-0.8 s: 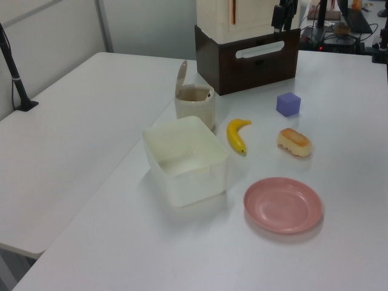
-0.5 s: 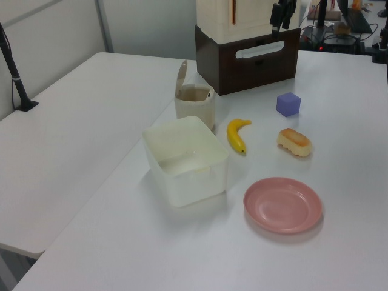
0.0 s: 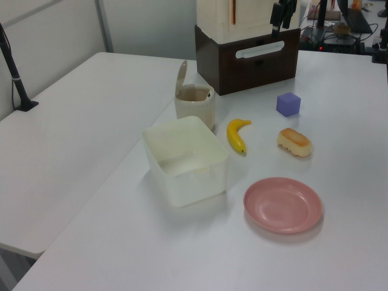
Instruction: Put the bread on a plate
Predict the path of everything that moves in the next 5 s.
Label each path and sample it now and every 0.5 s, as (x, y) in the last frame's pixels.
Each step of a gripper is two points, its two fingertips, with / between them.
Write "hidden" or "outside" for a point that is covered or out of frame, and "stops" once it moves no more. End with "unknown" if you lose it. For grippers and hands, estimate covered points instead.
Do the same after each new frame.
bread loaf: (295, 142) (295, 142) (295, 142) (295, 142) (295, 142) (295, 142) (295, 142) (295, 142) (293, 142) (291, 144) (290, 161)
gripper: (285, 29)/(275, 38) (285, 29)/(275, 38) (290, 47)/(281, 56) (287, 73)/(276, 81) (292, 85)/(282, 95) (300, 103)/(288, 114) (301, 115)/(288, 128) (301, 130)/(289, 145) (304, 145)/(293, 161) (294, 146)/(290, 152) (295, 168)/(290, 177)

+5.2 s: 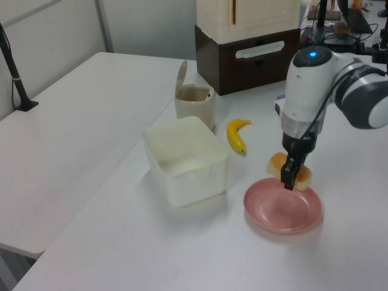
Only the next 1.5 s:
bread loaf: (289, 172) (290, 195) stops
small white crumpled paper ball: hidden hidden (279, 141) (269, 141)
gripper: (296, 175)/(289, 188) (291, 182)/(277, 204) (286, 130)/(269, 149) (291, 72)/(276, 87)

